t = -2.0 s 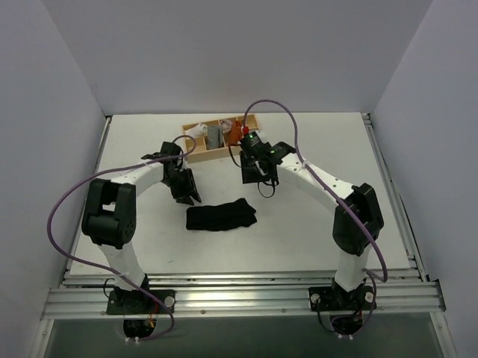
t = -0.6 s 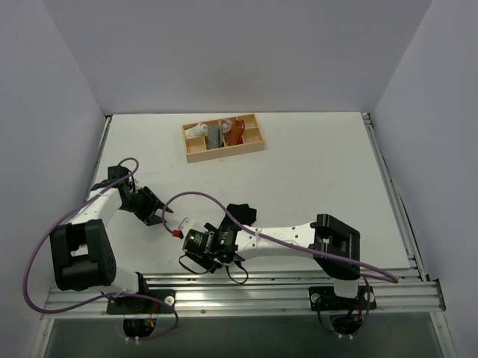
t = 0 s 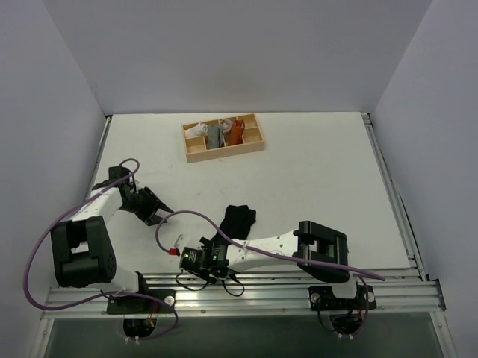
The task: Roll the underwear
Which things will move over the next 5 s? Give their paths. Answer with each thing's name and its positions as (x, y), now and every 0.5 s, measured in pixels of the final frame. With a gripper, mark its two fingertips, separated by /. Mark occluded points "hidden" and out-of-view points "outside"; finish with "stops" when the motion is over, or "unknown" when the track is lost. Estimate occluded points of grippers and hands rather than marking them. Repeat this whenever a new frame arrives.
black underwear: (229, 233) (232, 228) (231, 227) (232, 225) (232, 224) (233, 222) (233, 222) (233, 222) (235, 223) stops
robot's left gripper: (167, 221)/(173, 211) (168, 222)/(175, 213) (184, 232)/(190, 223) (198, 228)/(205, 220) (203, 222)/(211, 214) (204, 221)/(211, 214) (210, 218)/(217, 212) (209, 216)/(217, 212) (211, 213)/(219, 211) (213, 216)/(220, 216) (220, 217)/(224, 217)
robot's right gripper: (216, 270)/(222, 258) (218, 257)/(219, 256) (217, 244)/(218, 243) (218, 237)/(219, 237) (217, 234)/(218, 235) (220, 230)/(221, 231) (221, 228)/(222, 229) (222, 229)/(223, 229) (226, 231)/(226, 232) stops

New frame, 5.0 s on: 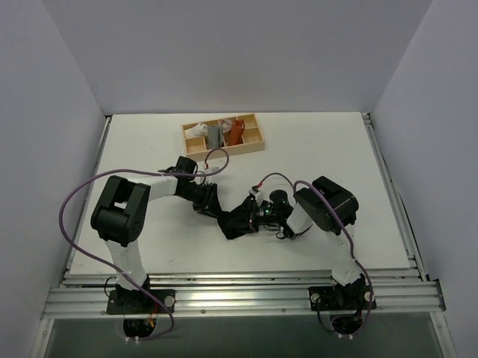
robot's left gripper: (220, 217)/(224, 216) (222, 216)/(226, 216) (218, 216)/(226, 215) (207, 225)/(219, 218) (217, 224)/(225, 217) (224, 221)/(224, 220) (219, 223)/(219, 223) (217, 224)/(217, 224) (217, 225)/(217, 225) (217, 226)/(217, 226) (205, 228)/(213, 222)
robot's right gripper: (228, 228)/(229, 230) (229, 222)/(235, 225) (232, 227)/(232, 227) (229, 230)/(229, 231) (229, 231)/(229, 231) (228, 229)/(231, 231) (231, 235)/(240, 234) (219, 239)/(230, 234) (216, 240)/(226, 235) (219, 239)/(225, 236) (221, 237)/(224, 236)

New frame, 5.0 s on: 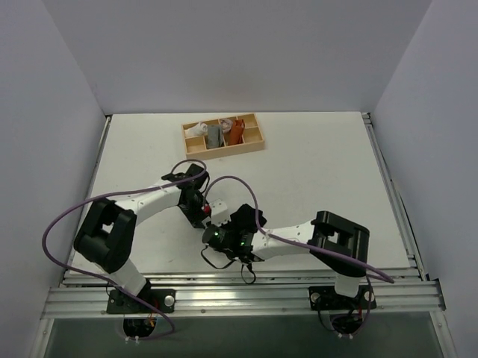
robot's left gripper: (205, 228)/(213, 221) (198, 224)/(208, 216) (211, 224)/(222, 215) (219, 229)/(227, 223) (228, 224)/(228, 224) (229, 227)/(230, 227) (227, 229)/(228, 229) (204, 230)/(217, 223) (207, 229)/(220, 221) (217, 226)/(229, 219) (225, 226)/(232, 222)
robot's right gripper: (221, 237)/(224, 235) (225, 233)/(227, 233) (232, 236)/(232, 236) (234, 236)/(235, 236) (234, 228)/(239, 229) (227, 242)/(237, 238) (232, 244)/(234, 243) (231, 239)/(232, 239) (231, 238)/(231, 239) (234, 241)/(235, 241) (237, 241)/(238, 241)

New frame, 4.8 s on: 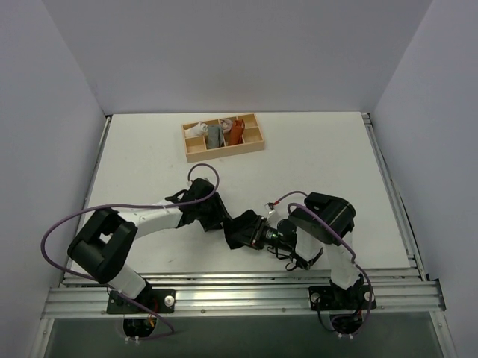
black underwear: (243, 230) (249, 231) (240, 234) (236, 236) (237, 235) (237, 233) (231, 231) stops
robot's left gripper: (222, 227)/(233, 221) (232, 224)/(235, 223) (221, 227)/(224, 226) (216, 229)/(219, 228) (215, 230)/(218, 229) (198, 227)/(210, 219) (205, 228)/(218, 220) (209, 233)/(223, 225) (216, 229)/(218, 228) stops
robot's right gripper: (236, 241)/(237, 241) (240, 239)/(242, 241) (234, 230)/(243, 230) (217, 246)/(228, 241) (222, 245)/(226, 242) (234, 243)/(236, 243) (226, 240)/(227, 240) (223, 239)/(225, 240) (221, 239)/(224, 239) (219, 239)/(231, 233) (219, 241)/(229, 234)

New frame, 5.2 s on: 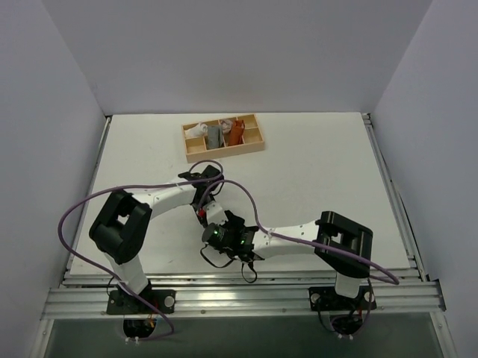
black underwear: (228, 230) (226, 227) (220, 230) (220, 229) (218, 231) (217, 229) (217, 226) (214, 228) stops
robot's left gripper: (215, 230)/(220, 227) (202, 218)/(217, 210) (201, 228)/(217, 219) (210, 226)/(214, 224) (214, 224)/(217, 223) (215, 224)/(218, 223) (205, 221)/(216, 216) (191, 216)/(207, 210) (192, 223)/(208, 217) (204, 222)/(208, 220) (207, 221)/(210, 220)
robot's right gripper: (223, 237)/(225, 236) (225, 238)/(226, 238) (218, 241)/(219, 241) (217, 240)/(226, 239) (214, 237)/(226, 229) (222, 236)/(224, 234) (220, 235)/(221, 235) (213, 239)/(214, 239) (214, 242)/(215, 242) (214, 242)/(215, 242) (218, 240)/(229, 242)

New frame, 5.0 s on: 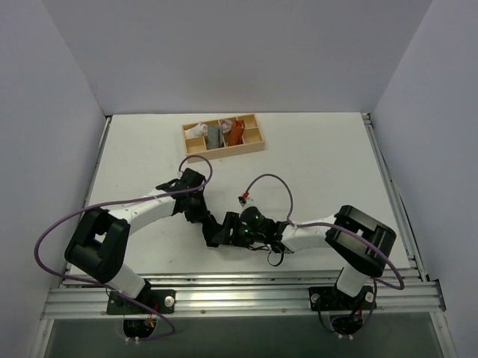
black underwear: (213, 231) (213, 231) (212, 232) (212, 233) (215, 234) (218, 228) (221, 222) (216, 223) stops
robot's left gripper: (206, 221)/(210, 220) (207, 221)/(210, 220) (205, 220)/(209, 219) (202, 223)/(211, 219) (185, 215)/(196, 206) (187, 219)/(198, 210) (194, 228)/(204, 218) (200, 230)/(210, 220) (207, 226)/(214, 219) stops
robot's right gripper: (217, 240)/(227, 242) (221, 230)/(236, 231) (212, 229)/(220, 229) (215, 233)/(218, 233) (218, 235)/(221, 235) (222, 219)/(224, 219) (224, 222)/(227, 221) (219, 224)/(221, 224) (217, 224)/(224, 224) (215, 226)/(225, 226) (219, 229)/(220, 229)

